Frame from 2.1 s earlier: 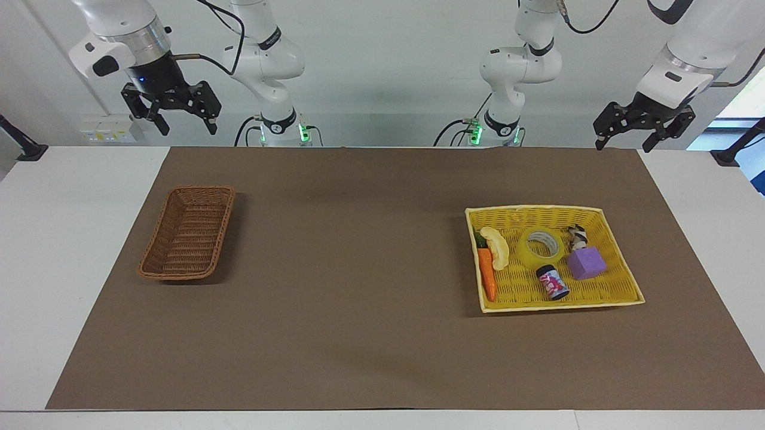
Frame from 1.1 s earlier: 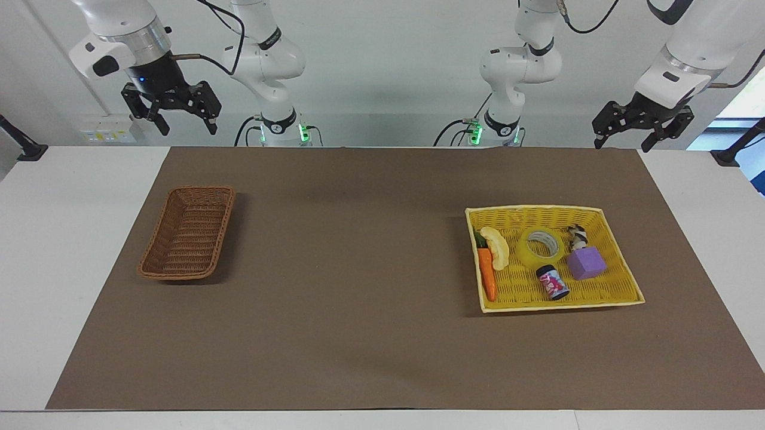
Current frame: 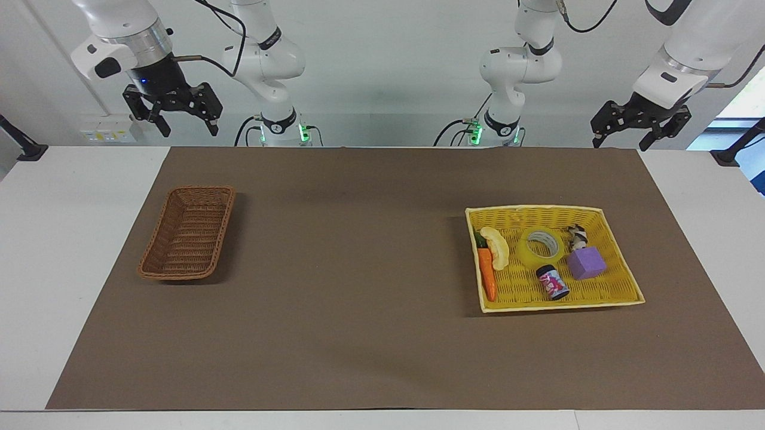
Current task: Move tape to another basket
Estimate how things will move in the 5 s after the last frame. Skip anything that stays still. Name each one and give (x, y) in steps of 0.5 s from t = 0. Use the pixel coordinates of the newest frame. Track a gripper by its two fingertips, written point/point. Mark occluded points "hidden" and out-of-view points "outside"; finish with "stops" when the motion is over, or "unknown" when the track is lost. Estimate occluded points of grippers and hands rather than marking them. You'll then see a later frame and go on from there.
robot's left gripper: (599, 145)/(642, 147) (595, 146)/(638, 148) (593, 153)/(633, 151) (587, 170)/(624, 165) (577, 194)/(610, 187) (564, 215)/(593, 206) (547, 240)/(572, 228) (544, 244)/(563, 233) (543, 245)/(557, 238) (546, 244)/(551, 241) (554, 243)/(559, 240)

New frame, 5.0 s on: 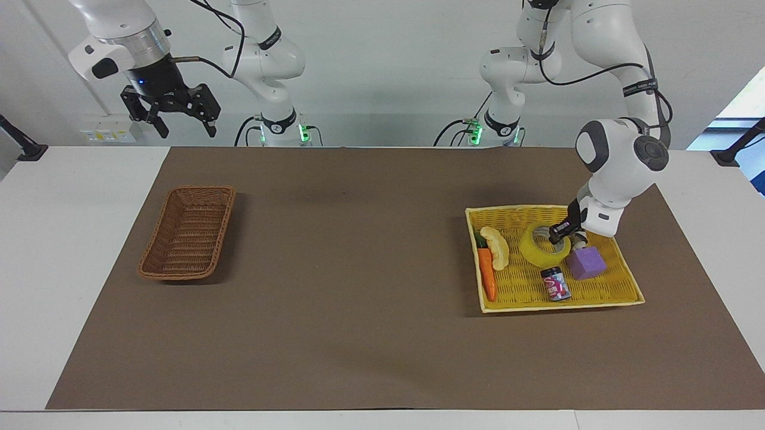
yellow tape roll: (545, 245) (562, 239) (585, 205) (589, 188) (570, 186) (510, 170) (441, 153) (407, 143) (399, 139) stops
robot's left gripper: (554, 243)/(559, 240) (572, 237)/(578, 235) (598, 206)/(605, 204) (603, 191)/(612, 191) (584, 190)/(593, 190) (521, 176)/(529, 179) (452, 161)/(460, 165) (415, 151)/(422, 155) (410, 147)/(417, 150) stops
robot's right gripper: (168, 134)/(212, 134) (165, 131)/(210, 130) (196, 149)/(239, 143) (259, 176)/(300, 170) (283, 178)/(321, 174) (319, 165)/(356, 162) (364, 142)/(400, 133) (370, 133)/(405, 123) (366, 129)/(400, 118) (376, 125)/(398, 117) (377, 124)/(397, 118)

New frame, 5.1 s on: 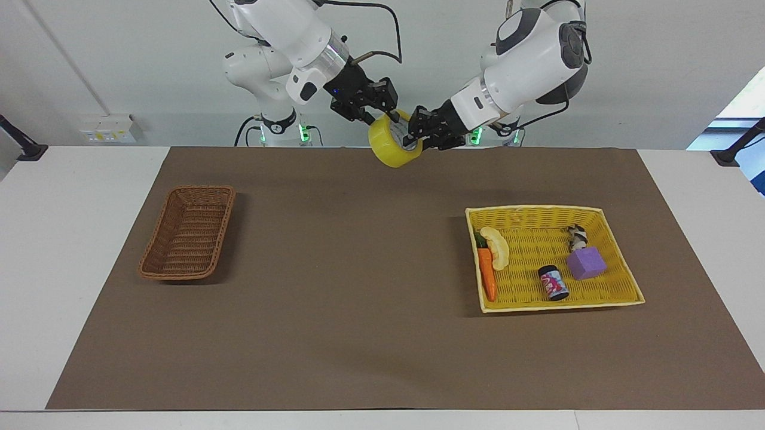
yellow tape roll: (396, 139) (388, 148) (293, 180) (212, 204) (190, 210) (188, 217) (189, 218) (185, 221) stops
robot's left gripper: (406, 143)/(416, 149) (423, 119)/(451, 135) (478, 149)/(509, 157) (552, 167)/(587, 168) (596, 164)/(634, 163) (600, 149)/(641, 149) stops
robot's right gripper: (377, 125)/(397, 119) (371, 133)/(391, 128) (288, 173)/(307, 171) (188, 190)/(205, 190) (176, 197)/(191, 196) (173, 206)/(188, 205) (174, 208)/(192, 207) (154, 213)/(184, 211) (172, 206)/(208, 208) (217, 164)/(256, 169) (188, 107)/(230, 112)

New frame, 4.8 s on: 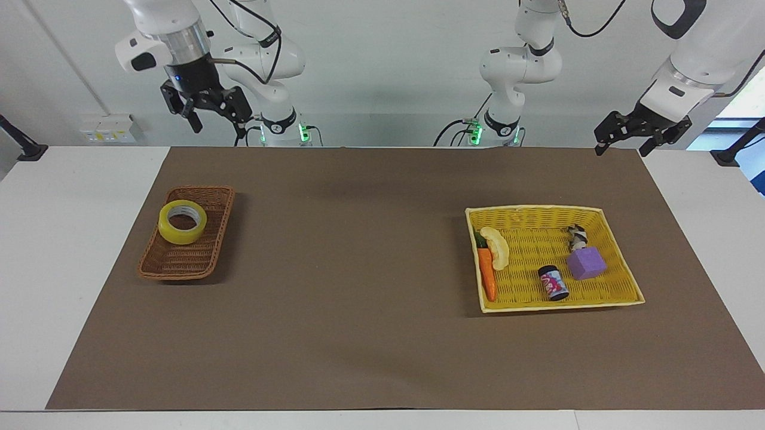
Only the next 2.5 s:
robot's right gripper: (200, 128)/(241, 134) (182, 111)/(226, 113) (175, 115)/(218, 117) stops

